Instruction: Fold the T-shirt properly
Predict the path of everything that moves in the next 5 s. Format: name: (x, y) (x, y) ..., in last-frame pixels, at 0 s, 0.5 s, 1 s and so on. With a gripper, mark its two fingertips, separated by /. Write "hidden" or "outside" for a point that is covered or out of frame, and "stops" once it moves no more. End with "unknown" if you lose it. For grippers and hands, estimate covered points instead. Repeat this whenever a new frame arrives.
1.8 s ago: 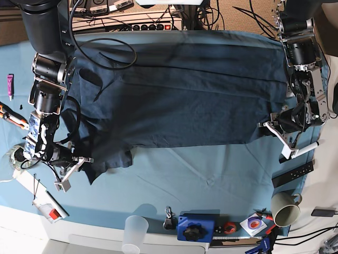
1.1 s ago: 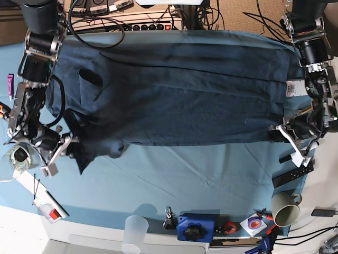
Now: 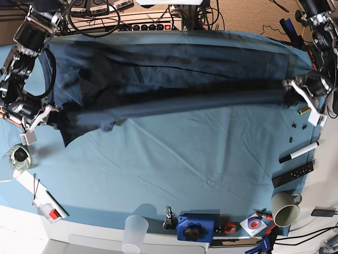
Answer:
dark blue T-shirt: (155, 81) (159, 76) (159, 75) (158, 75) (158, 75) (158, 75) (158, 75) (158, 75) (158, 74) (154, 75) (142, 75)
robot's left gripper: (286, 106)/(286, 106) (283, 92)/(282, 92) (283, 91)/(282, 91) (285, 90)/(284, 90) (292, 77)/(279, 75) (287, 79)/(274, 77) (286, 80)/(273, 82) (284, 86)/(272, 89) (274, 83)/(272, 84) (268, 89)/(266, 89) (219, 89)/(217, 88)
robot's right gripper: (68, 122)/(68, 122) (69, 93)/(69, 93) (70, 75)/(70, 75) (68, 73)/(68, 74) stops

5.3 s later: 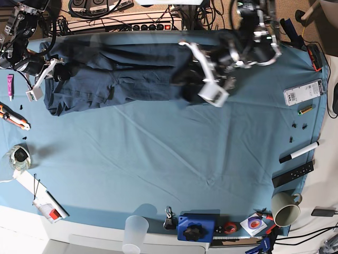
dark blue T-shirt: (129, 75) (124, 75) (119, 75) (118, 75) (118, 75) (117, 75) (117, 75) (118, 75) (119, 78) (120, 80) (123, 82)
robot's left gripper: (176, 86)/(174, 84) (128, 79)/(126, 77) (129, 87)/(116, 76) (152, 95)/(138, 84) (181, 96)/(166, 88) (181, 92)/(166, 83) (181, 91)/(166, 83) (181, 92)/(166, 84) (181, 92)/(166, 84) (181, 89)/(167, 81) (182, 87)/(167, 79)
robot's right gripper: (70, 72)/(66, 73) (70, 72)/(66, 73) (70, 72)/(66, 73) (65, 81)/(61, 82) (34, 90)/(30, 90) (30, 88)/(22, 87) (57, 85)/(53, 82) (59, 79)/(56, 76) (75, 79)/(71, 76) (75, 85)/(75, 85) (62, 112)/(61, 112)

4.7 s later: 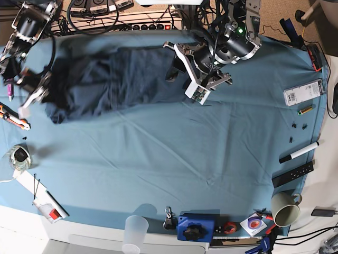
dark blue T-shirt: (120, 80) (125, 83) (130, 85) (135, 87) (140, 86) (146, 85) (146, 84) (148, 85) (150, 87) stops
robot's left gripper: (181, 89)/(167, 81) (182, 87)/(167, 79) (217, 86)/(201, 80) (245, 78)/(229, 75) (245, 81)/(228, 79) stops
robot's right gripper: (71, 102)/(70, 102) (62, 110)/(61, 110) (74, 112)/(73, 112) (106, 104)/(105, 105) (146, 90)/(146, 91) (149, 88)/(145, 94) (163, 72)/(159, 79) (185, 89)/(183, 97) (152, 121)/(150, 124) (132, 121)/(126, 126) (145, 111)/(145, 111)

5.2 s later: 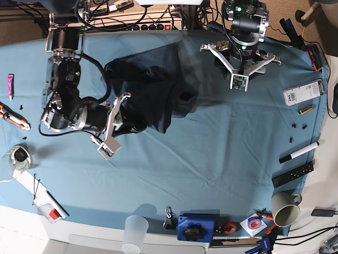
robot's left gripper: (244, 83)/(227, 80) (244, 83)/(227, 80) (244, 83)/(227, 81) (244, 84)/(227, 82) (244, 84)/(227, 82) (238, 87)/(232, 86) (236, 87)/(235, 87) (236, 87)/(235, 87) (239, 88)/(238, 88) (260, 80)/(259, 80) (268, 33)/(268, 33)
robot's right gripper: (143, 120)/(143, 121) (146, 97)/(146, 97) (152, 65)/(152, 65) (162, 60)/(162, 60) (147, 56)/(147, 58) (141, 83)/(141, 83) (142, 69)/(142, 69) (142, 76)/(141, 76) (116, 100)/(116, 101) (89, 86)/(89, 86) (96, 33)/(96, 33)

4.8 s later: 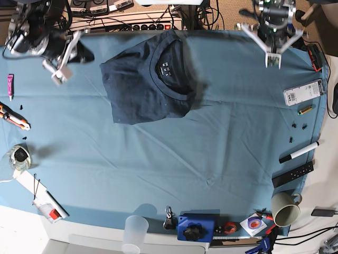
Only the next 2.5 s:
robot's left gripper: (269, 53)/(268, 53) (261, 13)/(261, 13) (253, 4)/(252, 4) (245, 5)/(244, 5) (241, 9)/(240, 9) (240, 13)/(240, 13)
robot's right gripper: (92, 56)/(92, 56) (97, 3)/(97, 3) outside outside (118, 16)/(118, 16) (118, 18)/(118, 18)

